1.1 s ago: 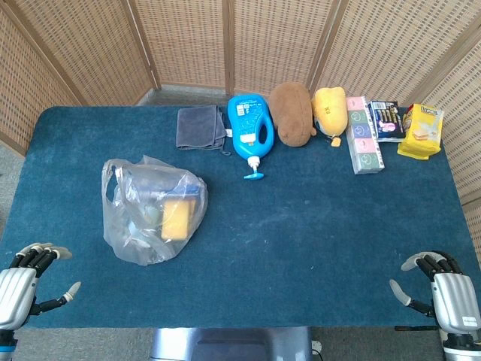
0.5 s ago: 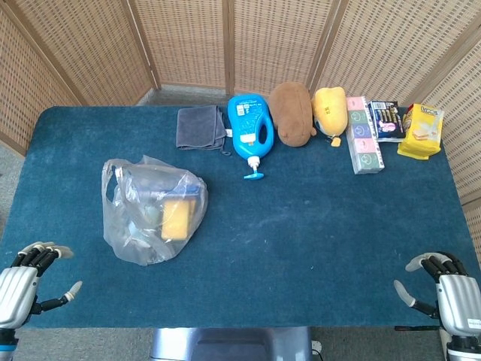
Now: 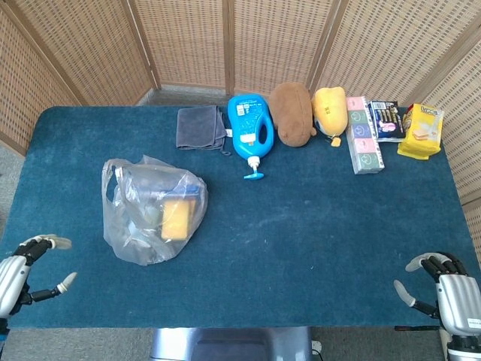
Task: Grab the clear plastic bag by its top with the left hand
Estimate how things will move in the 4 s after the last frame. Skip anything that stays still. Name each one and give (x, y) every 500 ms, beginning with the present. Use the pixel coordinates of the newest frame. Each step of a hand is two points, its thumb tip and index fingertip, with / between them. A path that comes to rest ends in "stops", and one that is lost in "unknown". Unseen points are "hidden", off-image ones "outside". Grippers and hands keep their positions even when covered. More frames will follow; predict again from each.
clear plastic bag with items: (153, 211) (153, 211) (153, 211) (153, 211) (153, 211) (155, 211) (156, 210) (158, 198) (153, 178)
left robot hand: (76, 273)/(71, 246) (78, 248)/(84, 223) (84, 222)/(97, 202) (98, 205)/(114, 188) (117, 199)/(134, 186) (133, 189)/(149, 175) (125, 157)/(141, 158) (124, 130)/(129, 138) (122, 94)/(125, 104)
right robot hand: (395, 281)/(407, 269) (398, 280)/(409, 269) (398, 278)/(410, 269) (400, 278)/(413, 269) (405, 280)/(418, 270) (410, 283)/(424, 272) (413, 284)/(427, 274) stops

